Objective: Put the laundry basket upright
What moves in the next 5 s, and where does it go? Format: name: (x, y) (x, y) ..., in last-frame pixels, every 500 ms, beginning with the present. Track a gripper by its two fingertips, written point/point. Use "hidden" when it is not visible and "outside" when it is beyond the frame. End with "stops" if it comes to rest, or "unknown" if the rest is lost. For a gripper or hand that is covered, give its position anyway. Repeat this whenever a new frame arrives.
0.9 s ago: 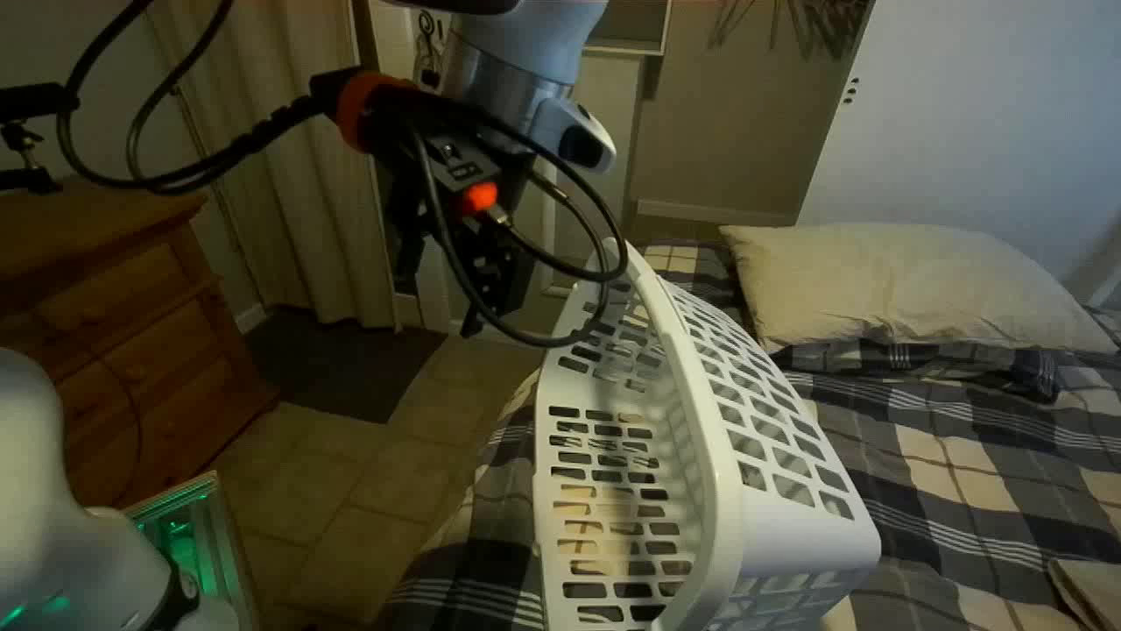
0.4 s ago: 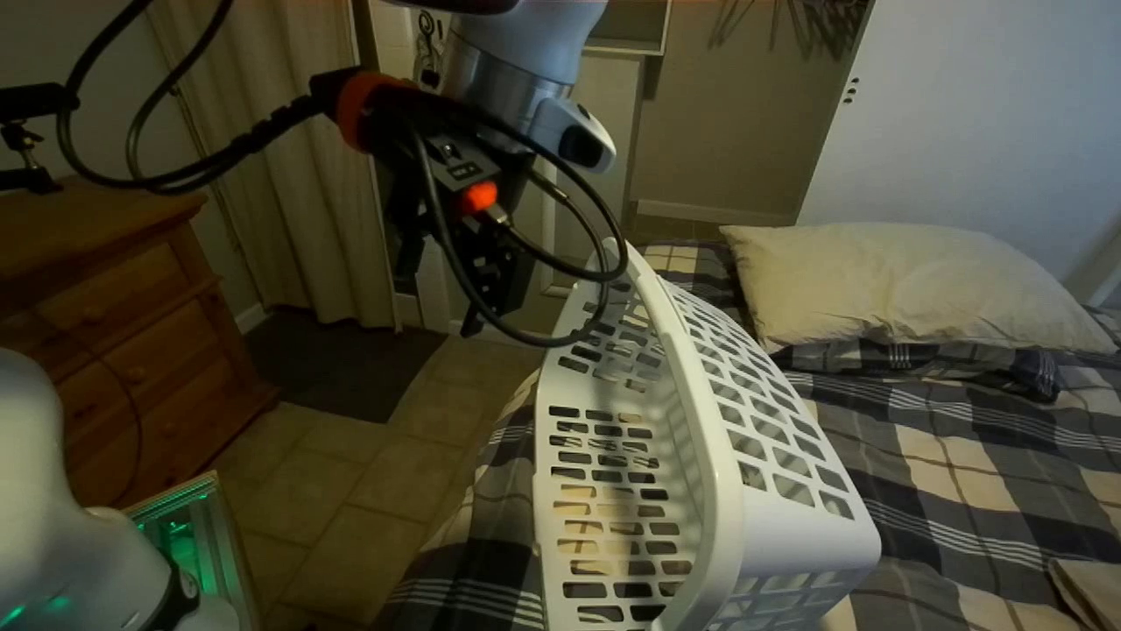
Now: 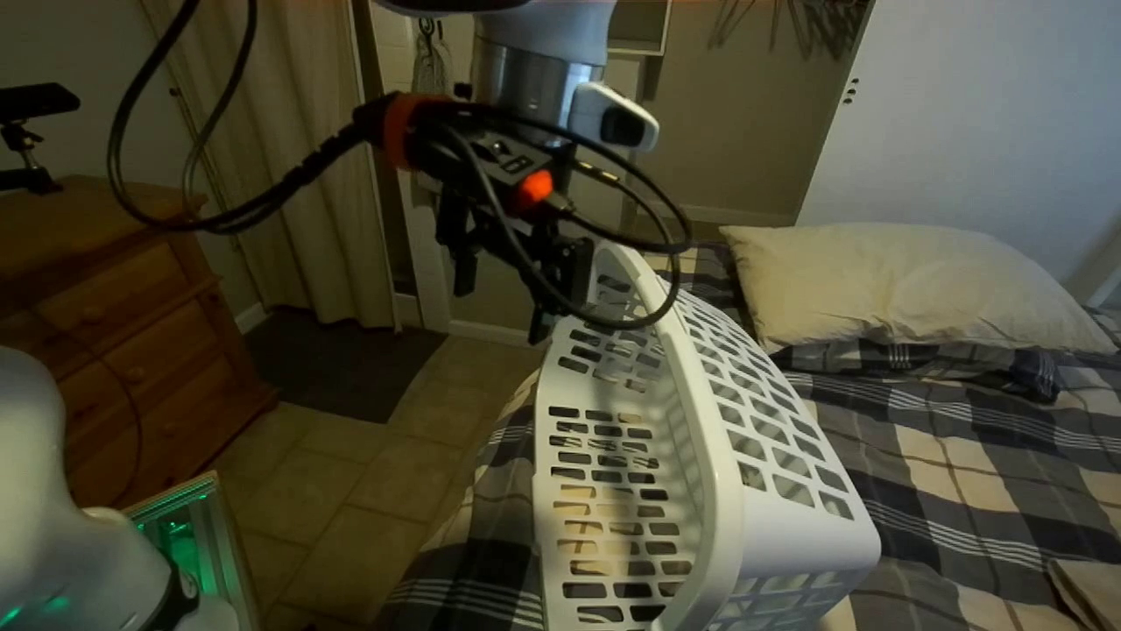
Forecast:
white laundry basket: (685, 470) (685, 470) (685, 470) (685, 470) (685, 470) (685, 470) (685, 470) (677, 470) (667, 470) stops
gripper: (536, 342)/(469, 298) (640, 340)/(550, 330) (701, 299)/(614, 321) (706, 295)/(620, 319) (720, 278)/(638, 305) (713, 301)/(636, 324) (696, 335)/(654, 343) (675, 327)/(642, 328) (697, 284)/(663, 280) (710, 284)/(647, 277) (707, 315)/(631, 310)

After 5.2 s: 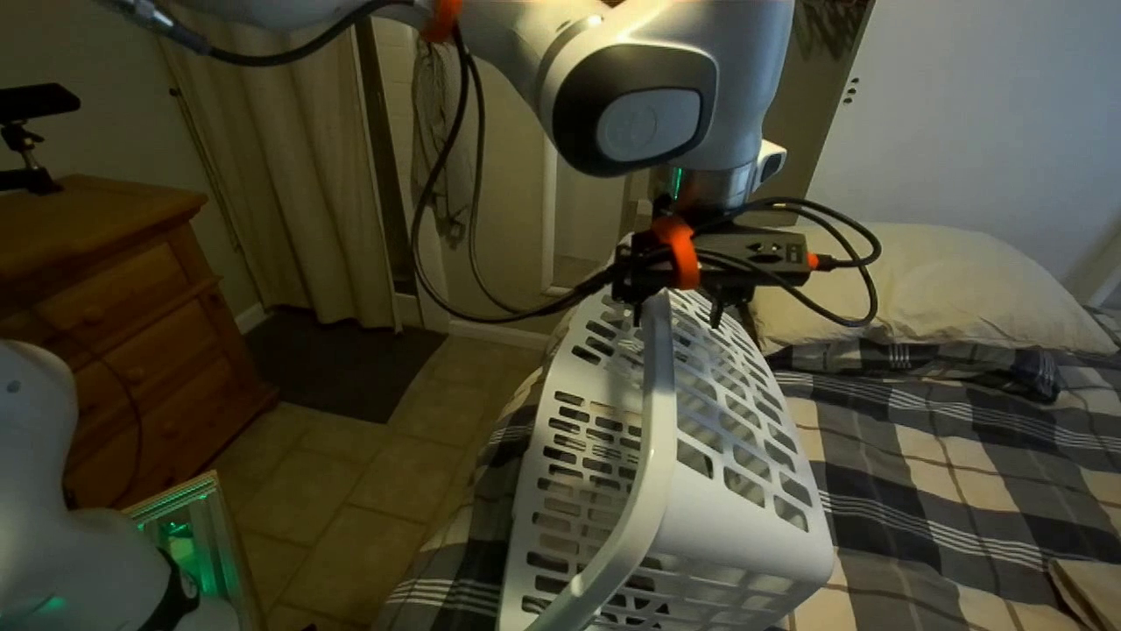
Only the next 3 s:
white laundry basket: (662, 470) (675, 468) (696, 466) (753, 473) (843, 490) stops
gripper: (713, 326)/(641, 325) (769, 298)/(696, 314) (827, 294)/(745, 322) (877, 277)/(795, 316) (821, 267)/(739, 287) (778, 198)/(690, 217) (754, 192)/(663, 210)

